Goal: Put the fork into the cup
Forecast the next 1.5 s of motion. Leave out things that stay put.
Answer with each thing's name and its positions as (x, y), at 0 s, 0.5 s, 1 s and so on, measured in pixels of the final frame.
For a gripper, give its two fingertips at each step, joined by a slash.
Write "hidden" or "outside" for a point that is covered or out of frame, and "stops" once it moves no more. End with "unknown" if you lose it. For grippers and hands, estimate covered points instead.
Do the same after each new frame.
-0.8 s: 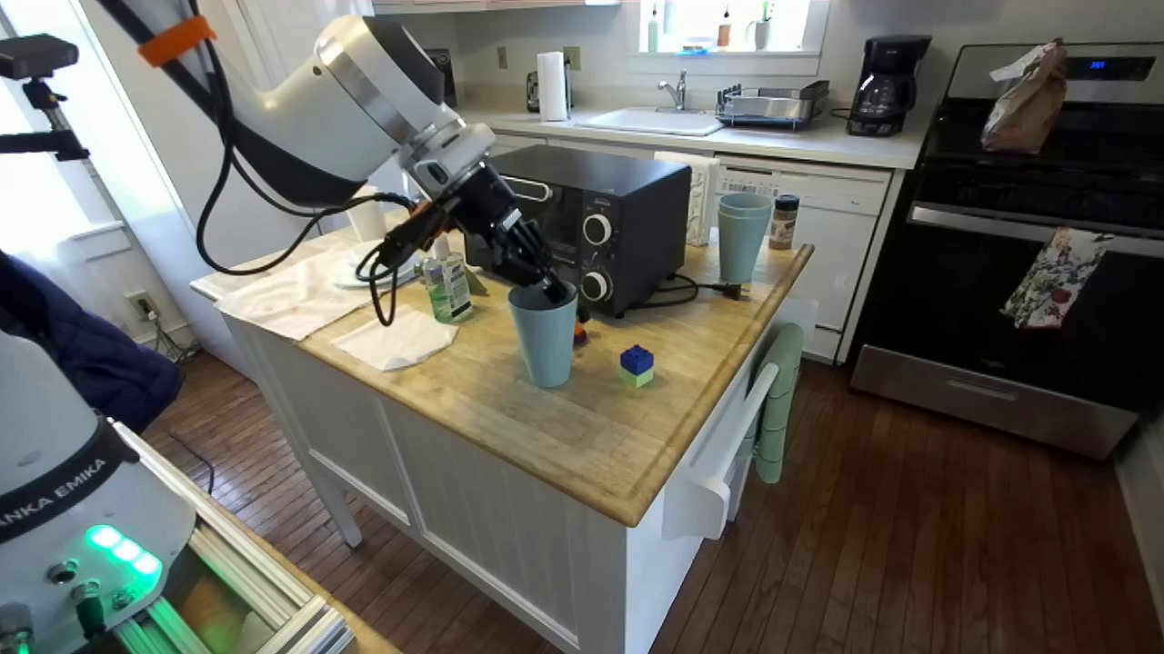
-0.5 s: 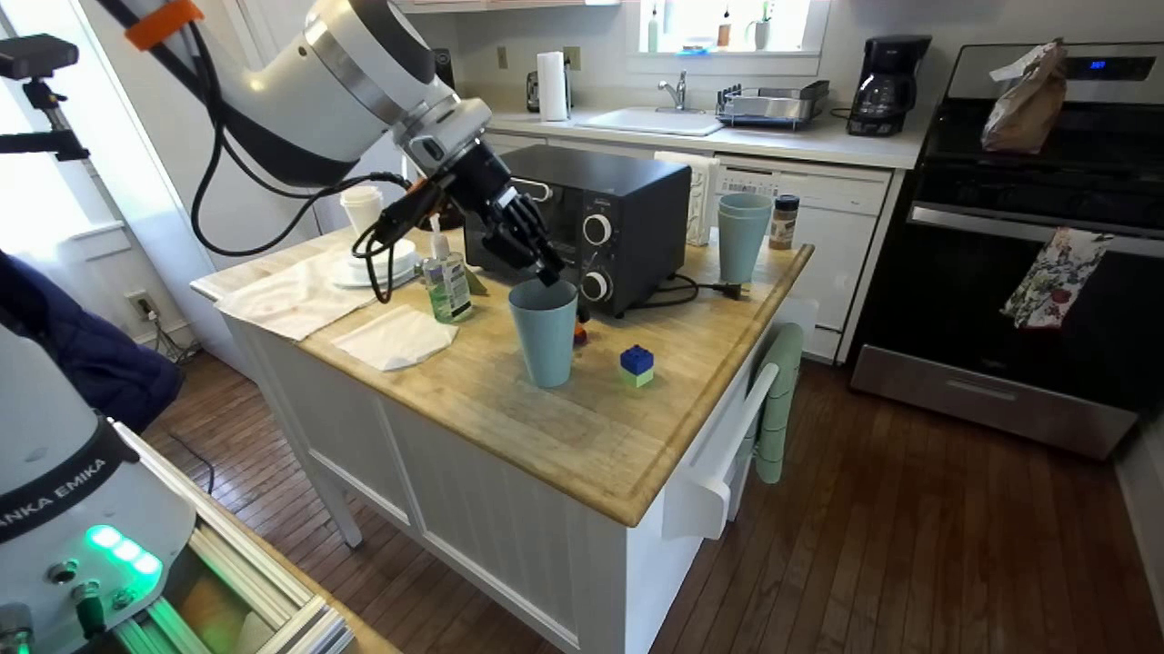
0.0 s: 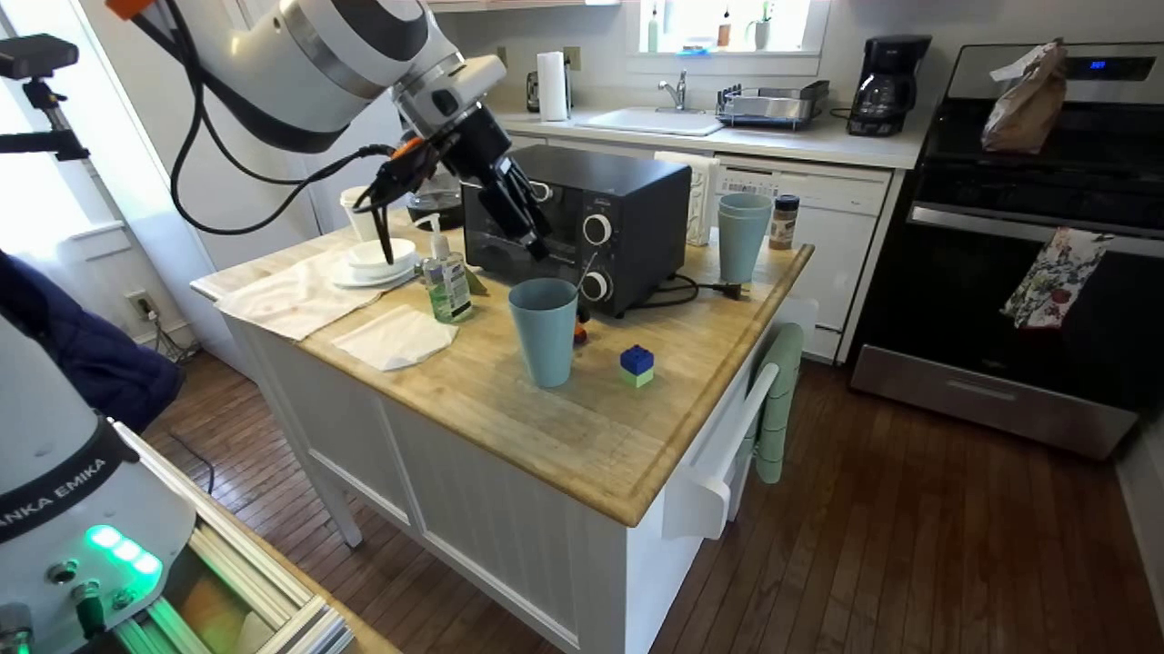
gripper: (546, 254)/(549, 233) (533, 248)/(524, 229) (551, 180)/(532, 170) (558, 168)/(535, 159)

